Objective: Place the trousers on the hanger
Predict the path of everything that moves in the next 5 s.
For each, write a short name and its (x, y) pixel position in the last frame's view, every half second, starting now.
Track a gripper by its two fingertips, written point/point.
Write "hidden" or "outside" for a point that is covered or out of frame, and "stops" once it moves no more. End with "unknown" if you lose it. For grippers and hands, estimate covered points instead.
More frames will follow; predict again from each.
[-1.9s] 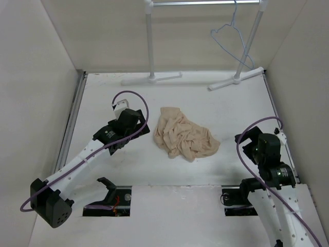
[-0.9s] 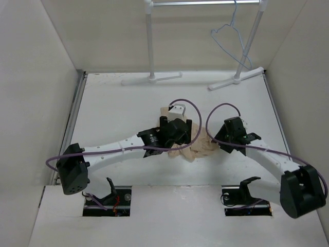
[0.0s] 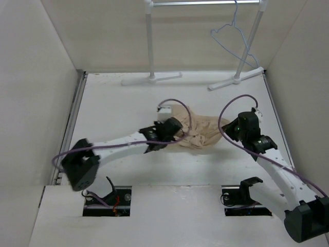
beige trousers: (190, 129) (198, 103) (180, 103) (158, 94) (172, 149) (171, 150) (167, 139) (158, 108) (164, 133) (162, 133) (161, 134)
robot's left gripper: (167, 132)/(168, 131) (68, 75)/(69, 74) (65, 72)/(66, 70) (30, 49)/(31, 47) (79, 136)/(91, 124) (132, 114)/(146, 109) (142, 98)/(143, 98) (64, 62)/(66, 61) (72, 161)/(82, 148) (121, 117)/(135, 113) (153, 116)/(162, 115)
robot's right gripper: (223, 127)/(224, 127) (269, 70)/(269, 71) (261, 59)/(261, 59) (272, 58)/(272, 58) (246, 118)/(246, 118) (235, 121)/(236, 122) (231, 120)/(231, 120) (264, 87)/(264, 87) (251, 121)/(251, 121) (254, 110)/(261, 123) (239, 136)/(245, 144)

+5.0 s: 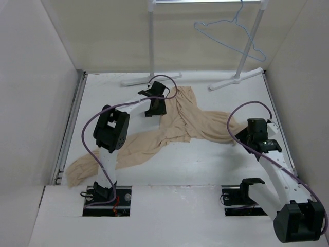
beige trousers: (161, 134) (161, 133) (161, 133) (157, 129) (164, 137) stops
robot's left gripper: (153, 116)/(162, 115) (163, 111)/(167, 110) (160, 109)/(161, 109) (95, 59)/(96, 58) (100, 69)/(113, 63) (89, 114)/(102, 105) (90, 129)/(99, 122) (96, 117)/(97, 116) (77, 120)/(86, 111) (82, 139)/(86, 134) (86, 128)/(86, 128)
robot's right gripper: (239, 136)/(245, 144) (233, 136)/(237, 140) (243, 126)/(243, 126) (258, 123)/(258, 123) (258, 95)/(258, 95) (245, 112)/(246, 113) (240, 105)/(247, 114) (237, 105)/(239, 107) (250, 99)/(254, 105) (233, 98)/(238, 102) (244, 101)/(244, 101)

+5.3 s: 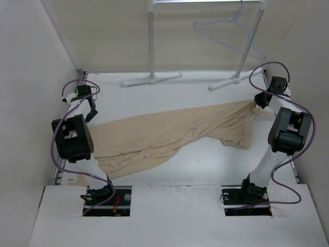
beige trousers: (166, 135) (166, 135) (166, 135) (166, 135) (166, 135) (167, 129) (169, 122) (171, 117) stops
robot's left gripper: (82, 127)/(89, 119) (83, 128)/(90, 122) (86, 128)/(86, 128) (79, 131)/(85, 124) (80, 129)/(81, 129) (79, 125)/(80, 125) (80, 86)/(80, 86) (87, 100)/(95, 90) (93, 134)/(98, 127) (101, 171)/(107, 162) (102, 156)/(104, 154)
robot's right gripper: (256, 101)/(256, 101) (255, 101)/(255, 101) (256, 102)/(256, 102) (254, 103)/(254, 103) (256, 101)/(256, 101) (257, 98)/(257, 98) (257, 90)/(257, 90) (258, 78)/(261, 90) (223, 107)/(223, 107) (212, 126)/(214, 128) (212, 130)/(215, 132)

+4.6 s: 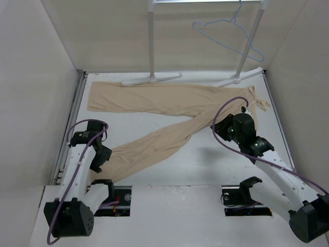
beige trousers: (171, 117) (171, 117) (168, 113) (167, 110) (167, 110) (167, 110) (168, 110) (169, 110) (172, 114) (173, 118) (172, 113)
robot's left gripper: (100, 170)/(107, 161) (103, 156)/(104, 154) (84, 123)/(85, 122) (81, 127)/(88, 119) (92, 153)/(97, 145) (91, 148)/(93, 139) (87, 138)/(87, 137) (70, 127)/(70, 126) (67, 137)/(67, 136) (58, 133)/(59, 133) (58, 102)/(58, 101)
robot's right gripper: (212, 126)/(214, 128) (212, 130)/(216, 133) (231, 129)/(237, 136) (252, 134)/(255, 140) (255, 124)/(257, 129) (255, 123)/(258, 130) (257, 125)/(257, 125) (268, 119)/(268, 119) (267, 135)/(267, 135) (273, 145)/(273, 145) (273, 138)/(273, 138)

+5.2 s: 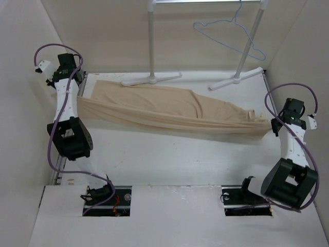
beige trousers: (171, 111) (171, 106) (174, 104) (175, 103) (175, 103) (176, 103) (176, 103) (175, 103) (175, 117) (174, 130) (174, 133)
robot's left gripper: (61, 94)/(61, 93) (73, 78)/(74, 77) (77, 79)/(84, 70) (80, 102)/(85, 93) (94, 114)/(97, 105) (97, 100)/(97, 99) (96, 100)/(97, 100) (94, 102)/(94, 101) (82, 113)/(82, 112) (72, 132)/(73, 130) (73, 121)/(79, 112)
robot's right gripper: (276, 128)/(276, 128) (274, 104)/(274, 104) (267, 92)/(270, 102) (253, 102)/(253, 102) (239, 110)/(242, 114) (242, 120)/(248, 129) (249, 121)/(254, 129) (256, 121)/(256, 121) (265, 136)/(265, 136) (262, 147)/(262, 147) (262, 131)/(265, 141)

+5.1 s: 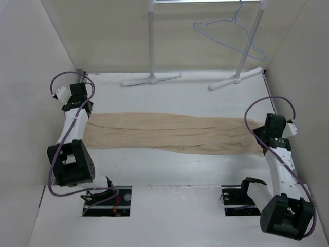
robot's left gripper: (80, 114)/(84, 108) (89, 121)/(92, 116) (88, 124)/(90, 120) (89, 121)/(90, 119) (87, 113)/(88, 112) (88, 104)/(88, 104) (90, 107)/(90, 107) (90, 107)/(90, 106) (90, 106)/(90, 105) (89, 105)/(90, 104) (88, 103)/(94, 90)
robot's right gripper: (257, 131)/(258, 134) (232, 140)/(233, 140) (231, 140)/(233, 142) (228, 139)/(232, 143) (241, 125)/(242, 127) (263, 115)/(268, 122) (260, 122)/(261, 123) (258, 120)/(263, 127) (257, 121)/(257, 121) (275, 119)/(275, 119) (268, 105)/(274, 116)

